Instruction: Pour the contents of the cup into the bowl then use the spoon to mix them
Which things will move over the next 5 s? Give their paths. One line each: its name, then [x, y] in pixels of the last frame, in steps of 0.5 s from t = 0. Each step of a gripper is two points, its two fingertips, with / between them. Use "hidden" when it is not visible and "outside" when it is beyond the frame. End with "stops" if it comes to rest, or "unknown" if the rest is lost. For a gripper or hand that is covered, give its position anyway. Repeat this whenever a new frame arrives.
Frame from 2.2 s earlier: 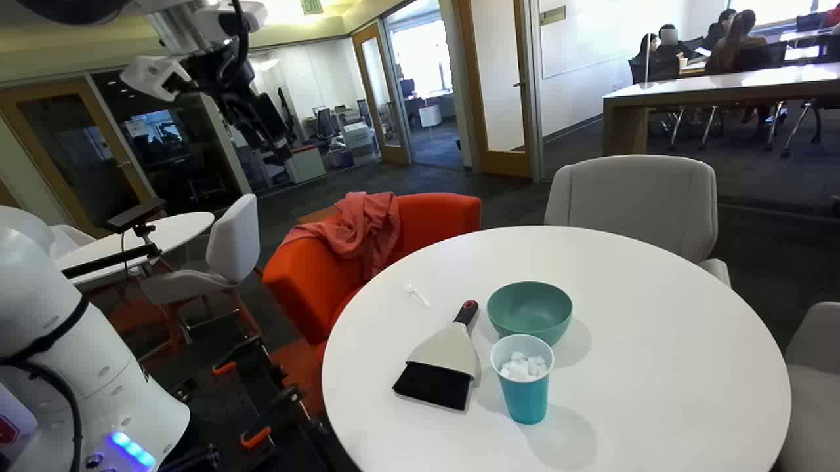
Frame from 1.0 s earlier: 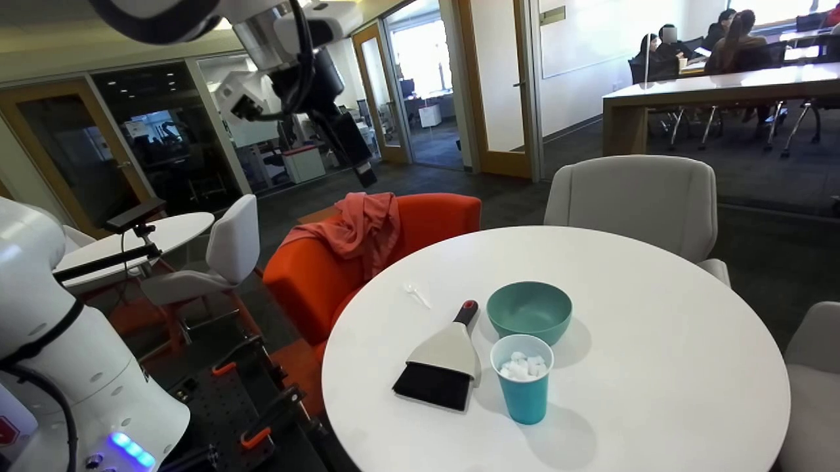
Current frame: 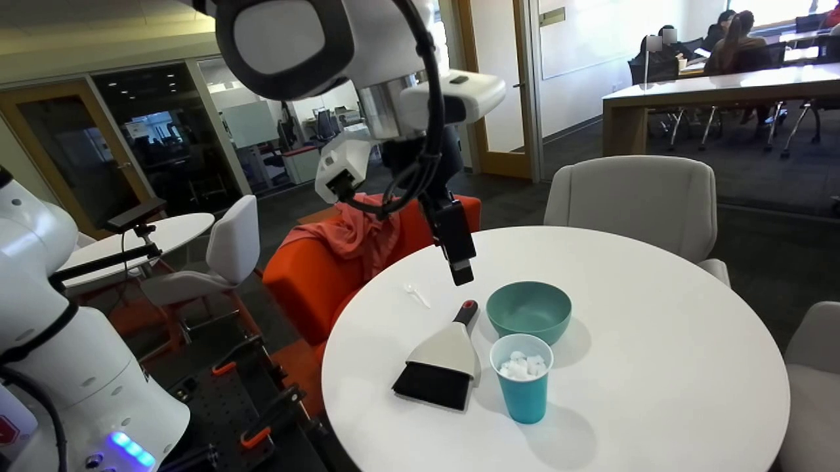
blue plastic cup: [524, 378] [524, 378] [524, 378] [524, 378] [524, 378] [524, 378] [524, 378] [524, 378] [529, 375] [539, 358] [552, 322]
small white cubes: [522, 368] [522, 368] [522, 368] [522, 368] [522, 368] [522, 368] [522, 368] [522, 368] [529, 366] [537, 349] [542, 319]
gripper: [467, 279]/[445, 244] [484, 306]/[459, 269] [555, 359]/[508, 318] [577, 363]/[524, 324] [600, 362]/[532, 343] [597, 363]/[531, 358] [600, 365]/[536, 364] [594, 367]/[546, 367] [574, 368]/[558, 368] [569, 351]/[565, 351] [569, 288]/[566, 288]

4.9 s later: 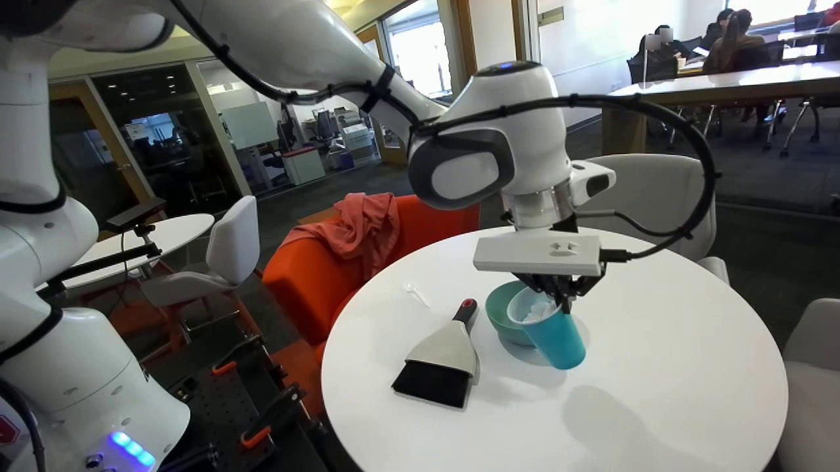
blue plastic cup: [547, 328] [564, 308] [581, 287] [594, 271] [591, 272] [586, 285] [580, 270] [573, 242] [572, 247] [569, 233] [564, 215]
small white cubes: [542, 319] hidden hidden hidden hidden hidden hidden [538, 287] [530, 314] stops
gripper: [569, 311]/[566, 310] [571, 246]/[569, 246] [583, 241]/[581, 242] [596, 242]/[594, 243] [580, 243]/[578, 245] [571, 260]/[570, 262] [559, 241]/[559, 243] [547, 219]/[547, 221] [545, 229]/[545, 231] [541, 217]/[542, 219] [536, 205]/[537, 207]

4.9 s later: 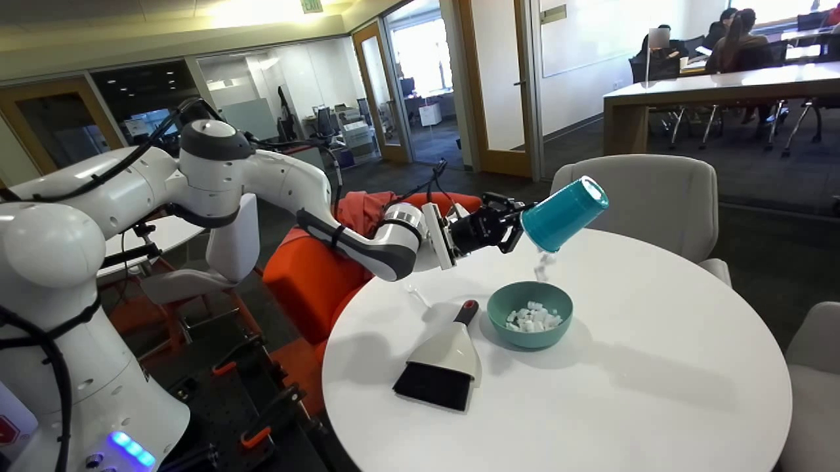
blue plastic cup: [563, 215] [572, 217] [602, 215] [656, 207] [652, 246] [623, 269] [592, 281] [580, 289] [597, 301] [619, 326] [634, 337]
gripper: [536, 206]/[537, 208] [544, 211]/[544, 213] [573, 198]/[574, 200] [625, 173]/[625, 176] [638, 209]/[636, 211] [606, 236]/[605, 237] [588, 259]/[586, 258] [590, 274]/[588, 272] [611, 295]/[610, 293] [633, 326]/[631, 324] [647, 336]/[646, 333]

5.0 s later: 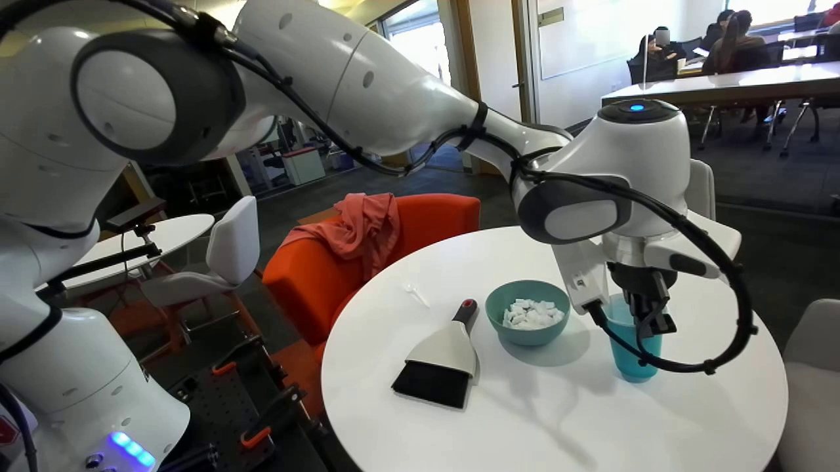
blue plastic cup: [634, 337] [656, 348] [660, 350] stops
gripper: [647, 336]/[646, 333] [668, 351]/[666, 349] [679, 357]/[669, 334] [666, 298]/[632, 258] [571, 238]/[536, 216] [491, 238]/[459, 226] [465, 245]/[431, 237] [459, 247]/[424, 247] [440, 253]/[408, 263] [441, 253]/[410, 266] [438, 263]/[409, 277]

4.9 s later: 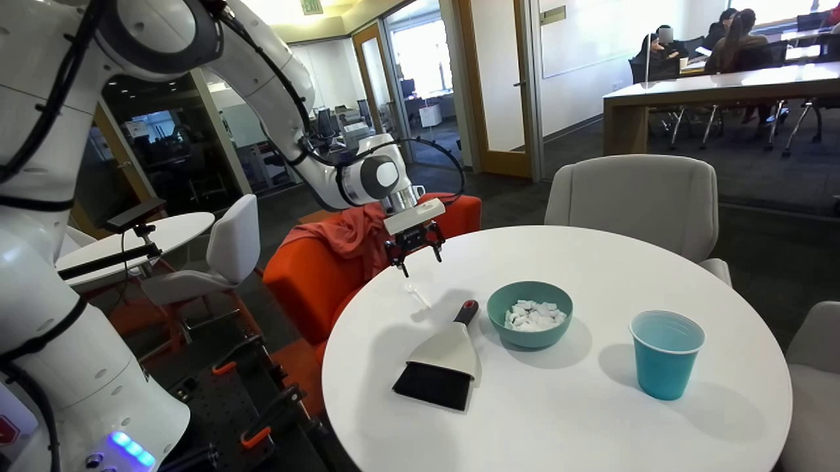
white plastic spoon: [416, 295] [416, 295] [416, 295] [417, 295] [418, 295] [419, 295] [420, 294] [429, 272] [437, 249] [441, 246] [444, 245]
gripper: [438, 261]/[409, 275] [438, 276]/[412, 292] [431, 284]/[402, 296] [435, 287]/[407, 298] [434, 292]/[413, 301] [433, 297]/[424, 300] [430, 298]/[428, 299] [441, 274]/[439, 275] [448, 244]/[446, 245] stops

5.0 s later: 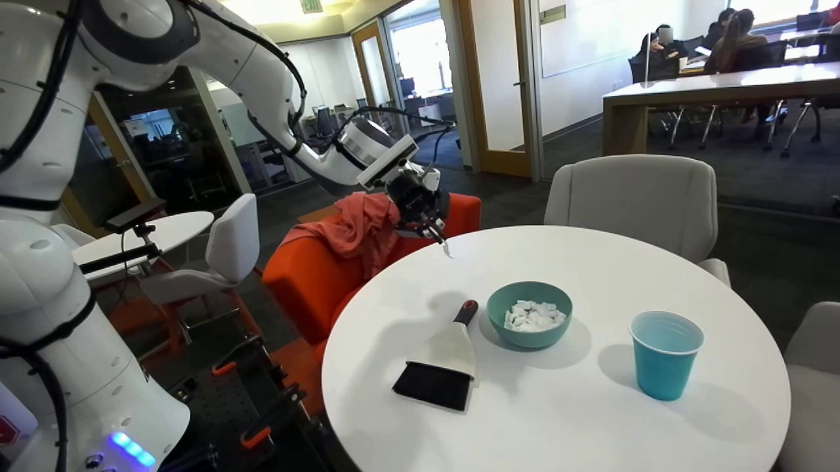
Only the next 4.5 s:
white plastic spoon: [444, 245] [471, 257] [498, 268] [524, 280] [521, 287] [522, 301] [530, 305] [538, 308] [544, 304] [547, 296]
gripper: [443, 239]/[441, 241] [455, 240]/[453, 241] [516, 248]/[514, 249] [537, 268]/[535, 270] [535, 275]/[533, 276] [535, 289]/[533, 291] [543, 298]/[541, 300] [553, 301]/[552, 303] [559, 299]/[558, 301] [562, 286]/[561, 287]

